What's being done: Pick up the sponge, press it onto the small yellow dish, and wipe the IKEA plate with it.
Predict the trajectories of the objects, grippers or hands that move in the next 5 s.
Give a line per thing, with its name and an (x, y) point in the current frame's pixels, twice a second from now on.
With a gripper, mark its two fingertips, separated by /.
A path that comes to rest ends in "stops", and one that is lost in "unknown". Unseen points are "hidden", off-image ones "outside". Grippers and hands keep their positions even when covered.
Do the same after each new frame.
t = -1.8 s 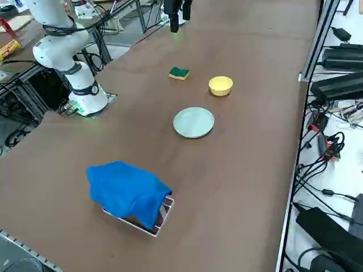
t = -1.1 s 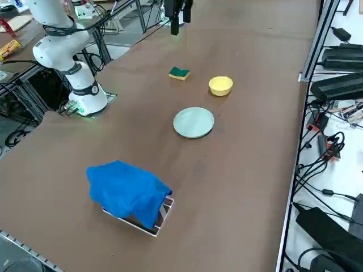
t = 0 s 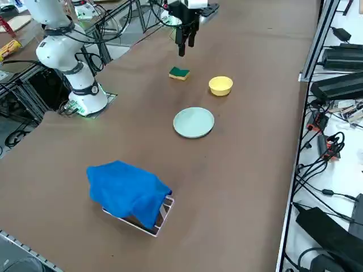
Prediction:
green and yellow sponge: (179, 74) (179, 74) (179, 74) (179, 74) (179, 74) (179, 74) (179, 74) (179, 74) (180, 73) (180, 72) (189, 66)
gripper: (182, 56)/(191, 47) (184, 64)/(192, 55) (187, 68)/(194, 60) (184, 72)/(191, 64) (179, 73)/(186, 65) (178, 74)/(186, 66) (176, 79)/(184, 71) (176, 79)/(184, 71) (178, 78)/(183, 73) (180, 75)/(182, 73) (185, 68)/(186, 66)

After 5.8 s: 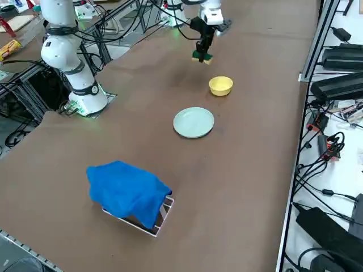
green and yellow sponge: (202, 58) (208, 64) (213, 71) (217, 77) (216, 82) (216, 82) (217, 83) (218, 84) (218, 84) (218, 84) (222, 80)
gripper: (202, 61)/(203, 60) (211, 68)/(213, 66) (215, 75)/(217, 73) (217, 81)/(218, 79) (215, 86)/(216, 83) (215, 87)/(216, 84) (216, 89)/(217, 86) (216, 89)/(217, 86) (216, 89)/(217, 86) (216, 89)/(217, 86) (219, 88)/(220, 85)

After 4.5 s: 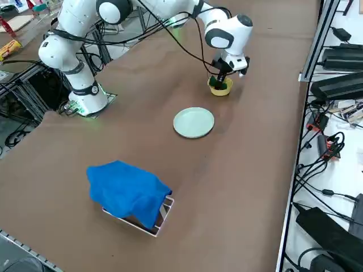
green and yellow sponge: (218, 84) (222, 80) (223, 78) (215, 83) (208, 88) (202, 98) (196, 107) (190, 116) (188, 118) (187, 121) (186, 125)
gripper: (216, 89)/(217, 86) (219, 88)/(220, 85) (224, 75)/(225, 73) (221, 70)/(222, 67) (208, 93)/(209, 90) (195, 118)/(196, 115) (191, 121)/(192, 117) (190, 120)/(191, 117) (188, 122)/(189, 119) (187, 124)/(188, 121) (183, 130)/(184, 127)

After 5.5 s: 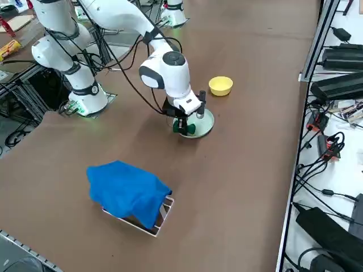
green and yellow sponge: (184, 128) (191, 130) (198, 124) (202, 117) (198, 115) (193, 114) (187, 120) (184, 125) (189, 126) (196, 122) (202, 118)
gripper: (184, 134)/(185, 130) (191, 135)/(192, 132) (201, 130)/(201, 126) (205, 121)/(205, 118) (200, 118)/(200, 115) (192, 117)/(193, 114) (186, 123)/(187, 120) (184, 130)/(184, 127) (191, 133)/(192, 130) (200, 131)/(200, 127) (206, 121)/(206, 118)

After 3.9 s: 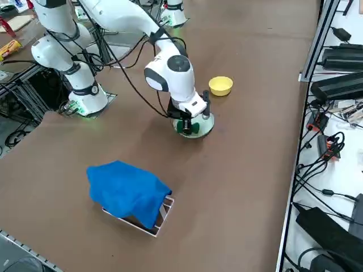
green and yellow sponge: (188, 128) (194, 123) (201, 119) (205, 115) (205, 111) (203, 105) (199, 98) (196, 88) (193, 77) (189, 74) (184, 74)
gripper: (189, 133)/(189, 129) (199, 133)/(198, 129) (205, 124)/(205, 120) (206, 118)/(206, 115) (205, 116)/(206, 112) (205, 108)/(205, 104) (201, 103)/(202, 100) (193, 93)/(194, 90) (193, 80)/(194, 77) (193, 75)/(195, 72) (185, 78)/(186, 75)

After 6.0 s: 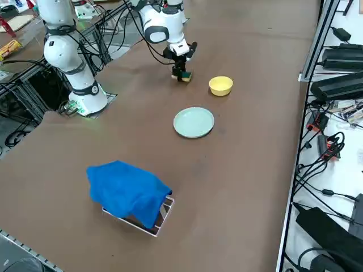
gripper: (180, 81)/(184, 73) (181, 80)/(186, 69) (189, 72)/(195, 61) (198, 61)/(205, 49) (205, 54)/(213, 41) (201, 51)/(213, 37) (192, 37)/(205, 25) (179, 36)/(191, 24) (177, 37)/(189, 24) stops

